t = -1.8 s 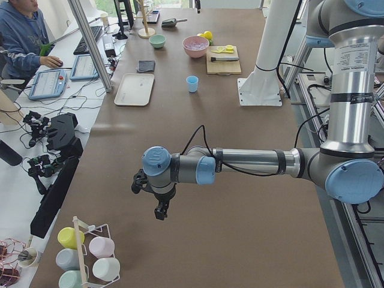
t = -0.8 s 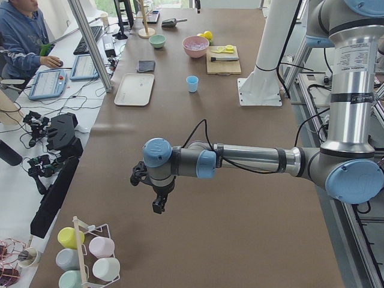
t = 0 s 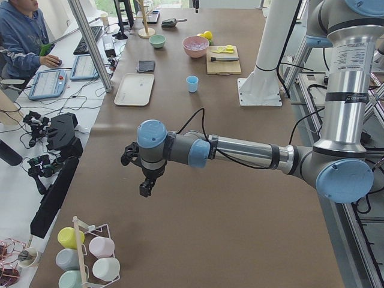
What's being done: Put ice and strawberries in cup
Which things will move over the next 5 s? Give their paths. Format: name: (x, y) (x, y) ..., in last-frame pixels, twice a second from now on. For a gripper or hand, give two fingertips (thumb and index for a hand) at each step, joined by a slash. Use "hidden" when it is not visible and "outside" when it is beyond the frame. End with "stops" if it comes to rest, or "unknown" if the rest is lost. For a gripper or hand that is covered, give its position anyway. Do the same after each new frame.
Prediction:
robot's left gripper: (149, 194)/(160, 176) (146, 185)/(159, 168) (146, 180)/(159, 164) (149, 177)/(163, 161) (152, 177)/(165, 161) stops
robot's right gripper: (196, 15)/(194, 10) (189, 13)/(188, 8) (187, 23)/(187, 18) (189, 35)/(191, 30) (190, 46)/(192, 41) (192, 51)/(194, 45) (193, 52)/(195, 47) (194, 52)/(195, 48) (192, 50)/(193, 47) (192, 47)/(192, 46) (189, 46)/(190, 44)

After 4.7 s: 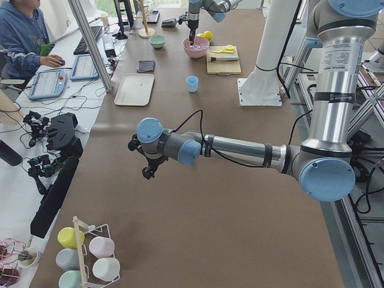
clear ice cube: (191, 44) (190, 52) (188, 59) (188, 67) (189, 74) hidden hidden hidden hidden hidden hidden
robot's right gripper: (191, 47)/(192, 45) (187, 46)/(188, 45) (186, 58)/(187, 56) (187, 71)/(187, 69) (188, 76)/(188, 73) (190, 76)/(190, 70) (187, 62)/(187, 55) (189, 51)/(188, 44) (192, 48)/(190, 42) (192, 49)/(191, 43) (193, 52)/(193, 46)

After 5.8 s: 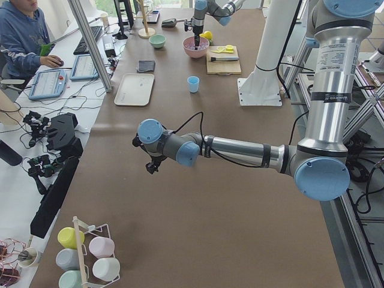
clear ice cube: (197, 49) (193, 50) (190, 51) (188, 57) (189, 68) (190, 76) (191, 76) hidden hidden hidden hidden
human hand on the left: (59, 60)/(63, 62) (57, 59)/(61, 61) (55, 57)/(59, 60) (52, 56)/(56, 59) (49, 55)/(52, 58) (46, 55)/(49, 58) (46, 55)/(48, 58) (44, 54)/(46, 57) (41, 53)/(43, 56) stops
robot's left gripper: (156, 170)/(170, 156) (157, 170)/(170, 156) (158, 169)/(171, 155) (158, 169)/(171, 155) (158, 169)/(171, 155) (158, 169)/(171, 155) (158, 169)/(171, 154) (158, 169)/(171, 154) (158, 169)/(170, 154) (154, 158)/(164, 143) (155, 145)/(165, 131)
robot's right gripper: (195, 51)/(195, 49) (192, 48)/(192, 45) (187, 49)/(188, 46) (187, 59)/(188, 56) (186, 72)/(187, 69) (189, 78)/(190, 75) (190, 78)/(192, 73) (192, 72)/(194, 63) (188, 48)/(187, 39) (183, 27)/(182, 20) (190, 11)/(188, 5)

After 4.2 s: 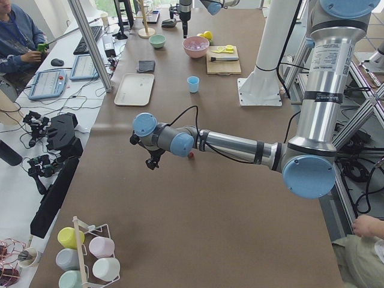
robot's left gripper: (157, 167)/(168, 151) (153, 153)/(163, 138) (157, 143)/(167, 130) (156, 143)/(167, 131) (158, 148)/(169, 136) (175, 162)/(184, 150) (182, 160)/(189, 148) (182, 160)/(190, 149) (183, 160)/(190, 149) (184, 160)/(191, 150) (186, 157)/(190, 151)
robot's right gripper: (185, 40)/(184, 32) (184, 21)/(182, 14) (194, 8)/(192, 2) (201, 5)/outside stops

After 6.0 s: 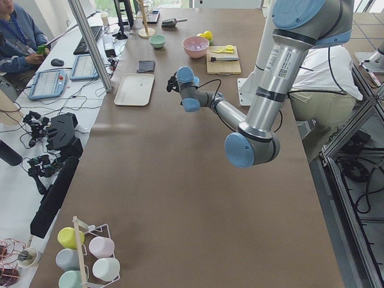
human hand on the left: (41, 55)/(44, 57) (41, 55)/(44, 57) (41, 55)/(44, 57) (41, 54)/(44, 57) (40, 53)/(43, 56) (34, 46)/(38, 49) (27, 35)/(30, 38) (12, 7)/(6, 5) (12, 8)/(6, 6) (18, 17)/(16, 18) (28, 31)/(32, 35)
robot's left gripper: (186, 104)/(188, 100) (192, 85)/(193, 81) (193, 79)/(194, 74) (191, 83)/(194, 74) (190, 88)/(193, 75) (177, 112)/(182, 99) (157, 151)/(165, 137) (147, 180)/(160, 164) (158, 210)/(170, 191) (164, 219)/(175, 198) (165, 221)/(176, 200)

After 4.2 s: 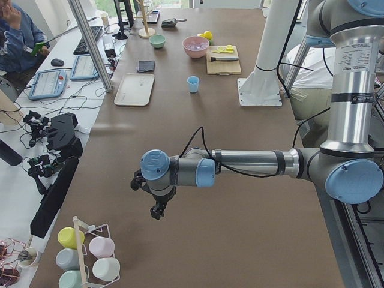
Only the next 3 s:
human hand on the left: (12, 8)/(6, 6) (21, 21)/(21, 24) (29, 33)/(33, 37) (33, 38)/(38, 42) (38, 44)/(42, 48) (41, 49)/(46, 52) (41, 49)/(46, 52)
robot's left gripper: (161, 214)/(173, 194) (165, 220)/(175, 199) (166, 222)/(176, 201) stops

